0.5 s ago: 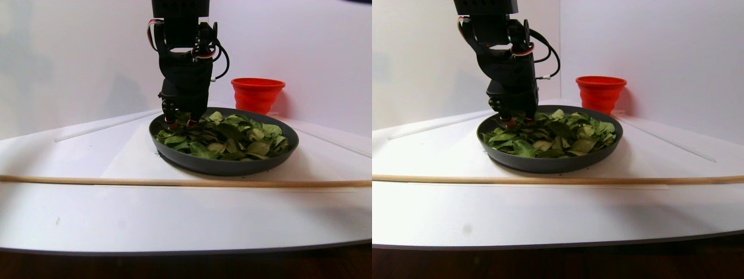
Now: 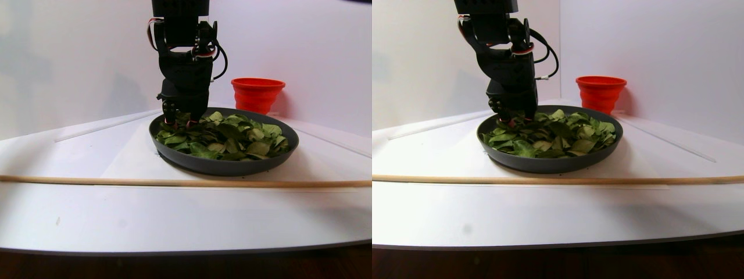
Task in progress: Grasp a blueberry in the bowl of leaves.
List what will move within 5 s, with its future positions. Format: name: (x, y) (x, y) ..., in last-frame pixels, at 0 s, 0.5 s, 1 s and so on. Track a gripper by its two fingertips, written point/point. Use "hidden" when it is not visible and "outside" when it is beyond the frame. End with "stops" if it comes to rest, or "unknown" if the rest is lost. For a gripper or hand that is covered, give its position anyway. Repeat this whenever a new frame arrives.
gripper: (170, 130)/(192, 128) (170, 128)/(192, 125) (171, 125)/(193, 123) (175, 121)/(195, 119) (181, 120)/(201, 117) (186, 120)/(206, 117) (188, 121)/(209, 119) (188, 125)/(209, 122) stops

